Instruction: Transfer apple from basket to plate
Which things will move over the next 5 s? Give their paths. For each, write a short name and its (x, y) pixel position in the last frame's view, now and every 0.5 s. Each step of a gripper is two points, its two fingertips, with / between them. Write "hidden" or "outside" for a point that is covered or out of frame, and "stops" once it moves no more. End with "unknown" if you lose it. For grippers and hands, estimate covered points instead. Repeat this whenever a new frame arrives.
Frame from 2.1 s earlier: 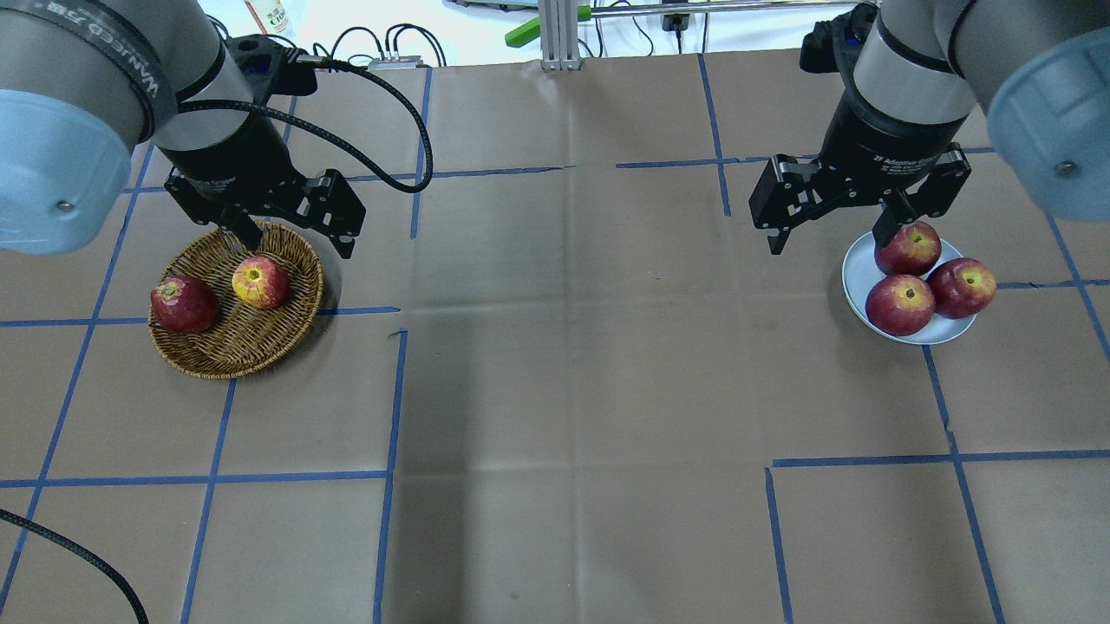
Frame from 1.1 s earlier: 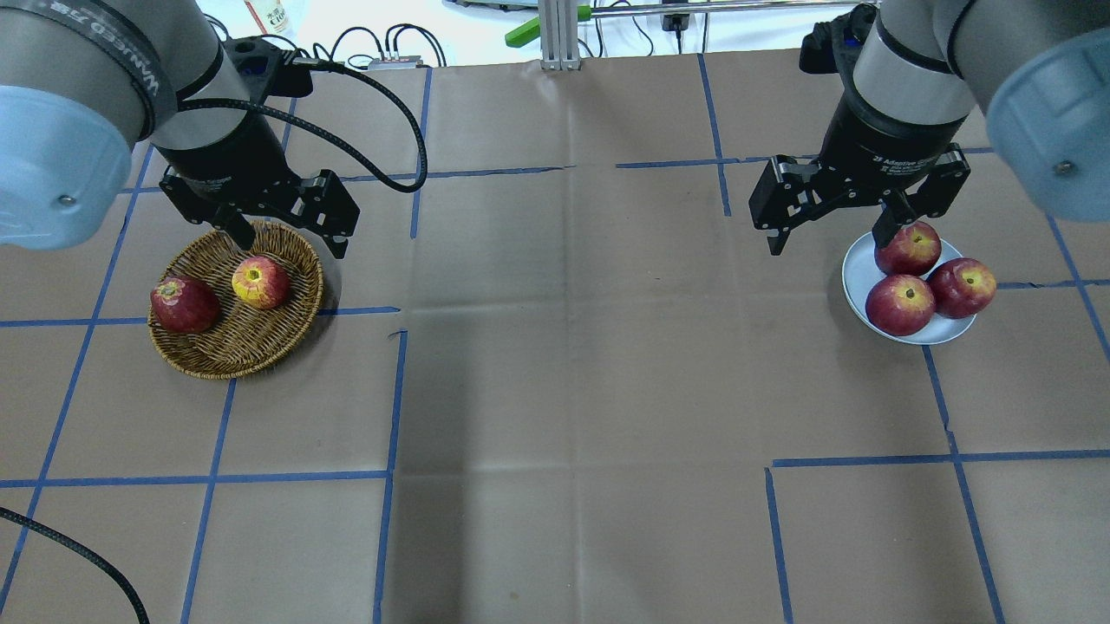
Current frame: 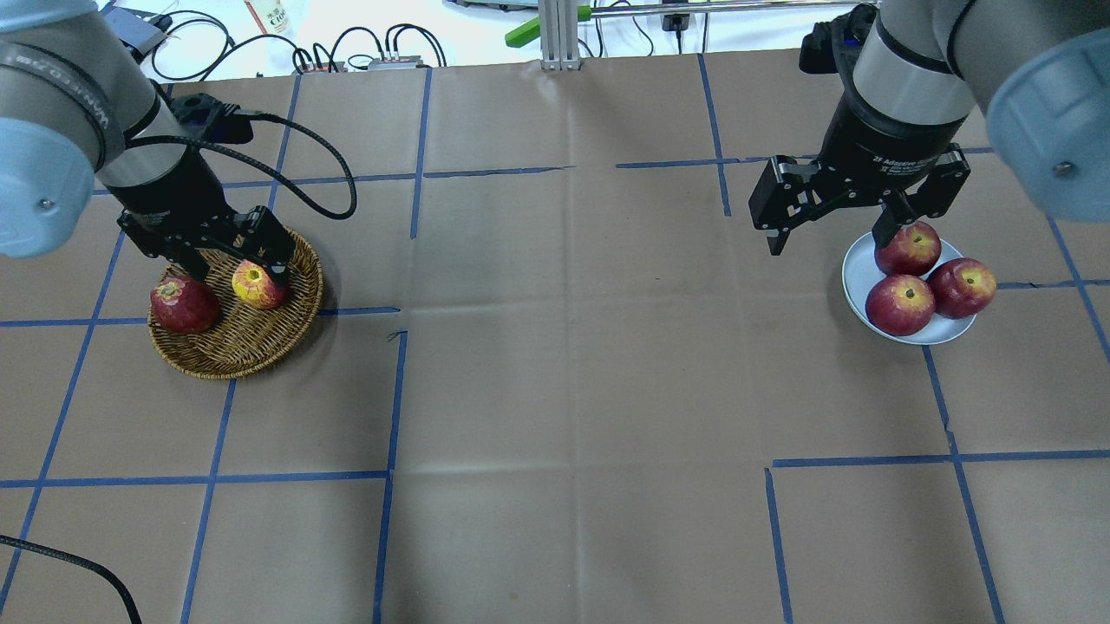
yellow-red apple: (260, 283) (260, 283) (260, 283) (260, 283) (260, 282) (257, 278) (293, 253) (416, 249) (507, 263) (547, 281) (563, 288)
robot's left gripper: (210, 276)/(285, 280) (210, 286)/(270, 297) (226, 277)/(281, 291) (235, 276)/(288, 289) (243, 277)/(291, 289) (248, 275)/(284, 284) (282, 249)/(323, 255) (405, 248)/(448, 249) (490, 261)/(532, 260) (527, 279)/(567, 278) (543, 287)/(583, 286)

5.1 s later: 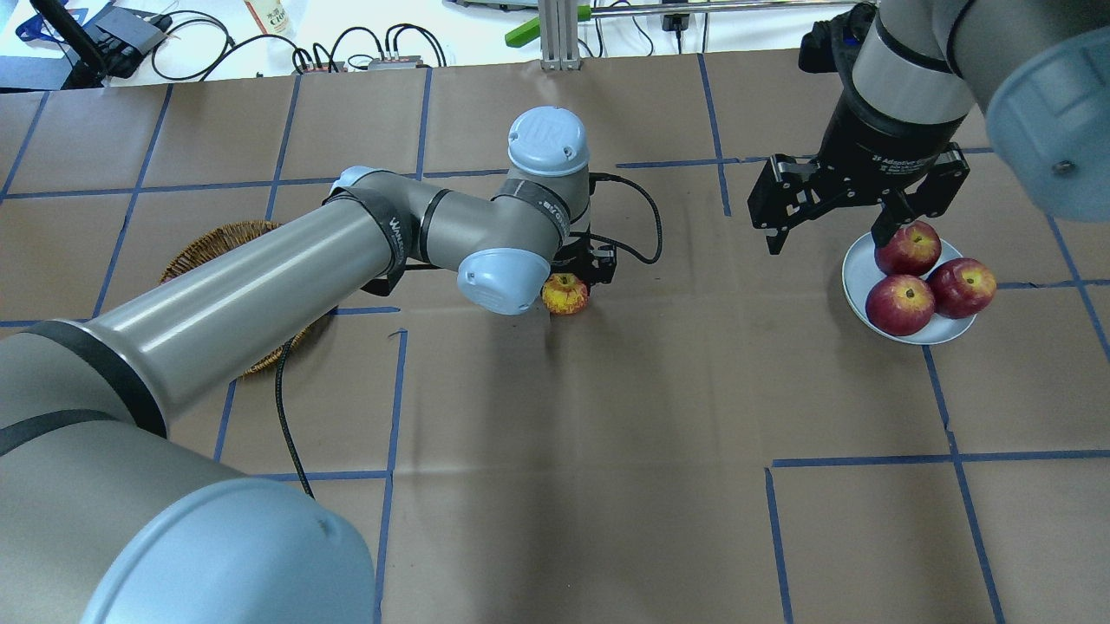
robot's left gripper: (545, 288)/(584, 287) (546, 289)/(589, 287) (535, 262)/(598, 260) (441, 196)/(518, 196) (284, 190)/(376, 191) (238, 202)/(334, 204) (243, 209)/(338, 210) stops
robot's right gripper: (776, 245)/(872, 240) (776, 245)/(872, 240) (775, 245)/(871, 240) (772, 243)/(868, 238) (727, 219)/(818, 216) (624, 219)/(703, 220) (558, 241)/(627, 246) (543, 271)/(606, 275) (544, 281)/(603, 285) (546, 284)/(601, 288) (553, 282)/(595, 284)

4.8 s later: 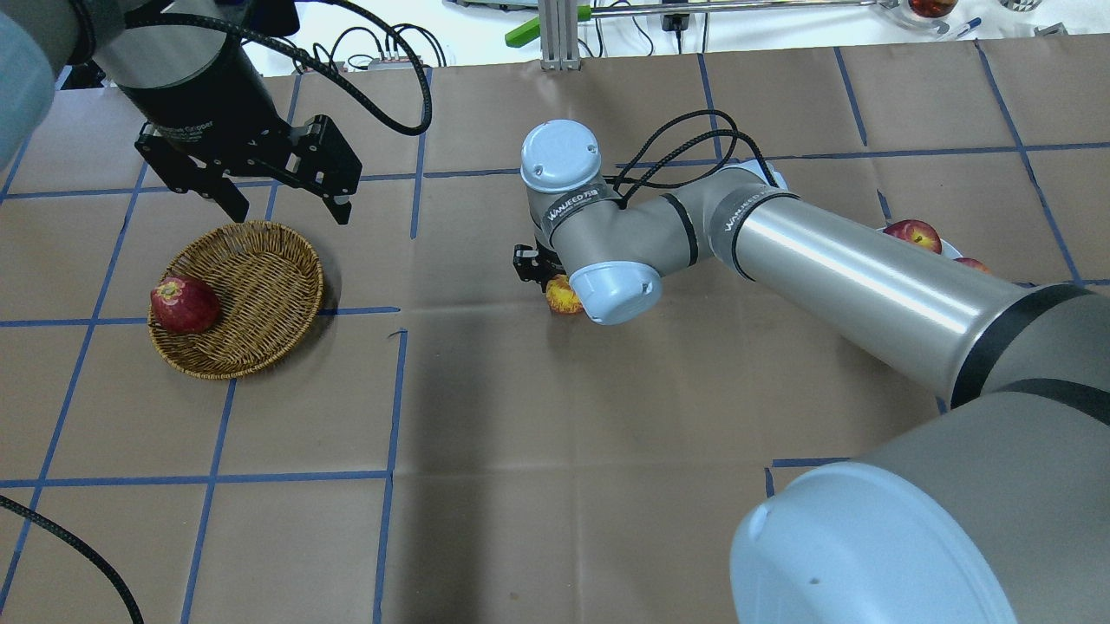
yellow-red apple: (571, 288) (595, 267) (666, 235) (861, 203) (988, 236) (966, 253) (957, 255) (952, 256) stops
robot's right gripper: (549, 283)/(598, 287) (557, 271)/(598, 273) (638, 235)/(686, 233) (845, 200)/(897, 192) (954, 238)/(1000, 228) (935, 258)/(977, 250) (927, 257)/(970, 249) (922, 257)/(964, 250) (921, 250)/(983, 237) (925, 205)/(994, 188) (887, 169)/(971, 156)

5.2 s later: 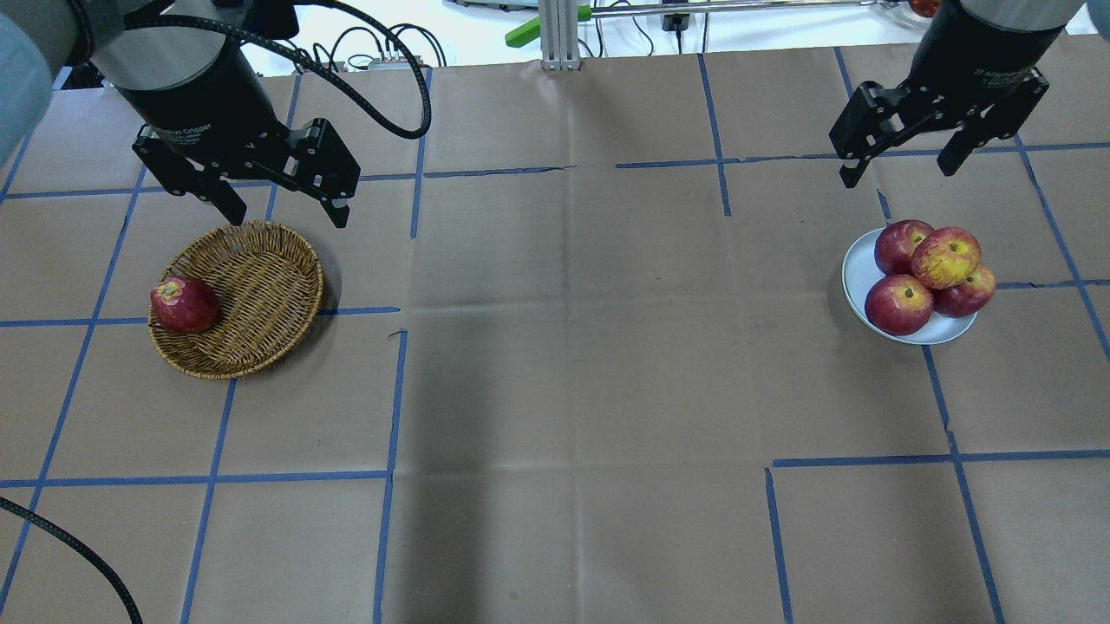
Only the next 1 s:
robot's right gripper: (850, 180)/(940, 169) (798, 229)/(896, 222) (788, 243)/(886, 240)

